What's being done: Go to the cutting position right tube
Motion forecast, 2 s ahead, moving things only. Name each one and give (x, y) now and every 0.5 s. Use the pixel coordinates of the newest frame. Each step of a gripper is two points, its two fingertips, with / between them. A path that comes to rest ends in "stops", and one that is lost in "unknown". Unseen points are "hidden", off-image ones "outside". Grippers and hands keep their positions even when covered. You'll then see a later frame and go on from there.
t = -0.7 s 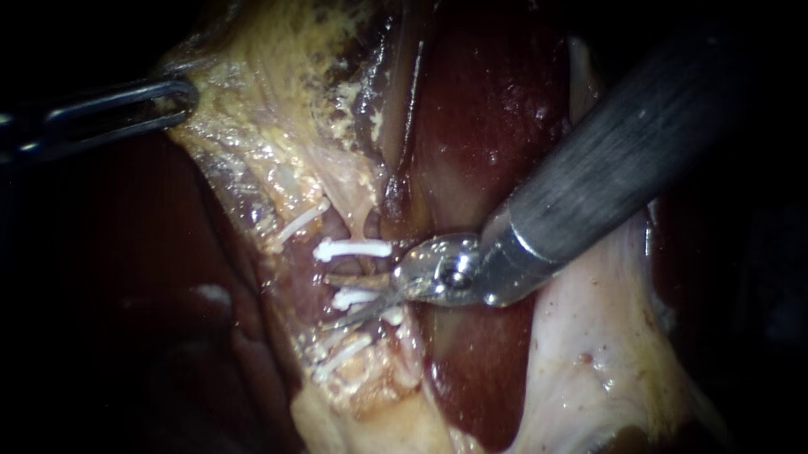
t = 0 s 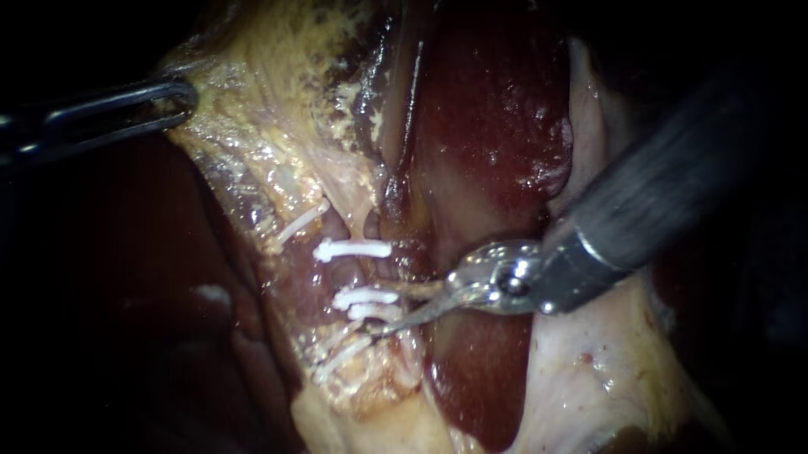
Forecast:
right gripper: (375, 286)/(365, 332) (381, 276)/(369, 319) (375, 270)/(357, 310) (366, 270)/(355, 314) (339, 277)/(339, 324)

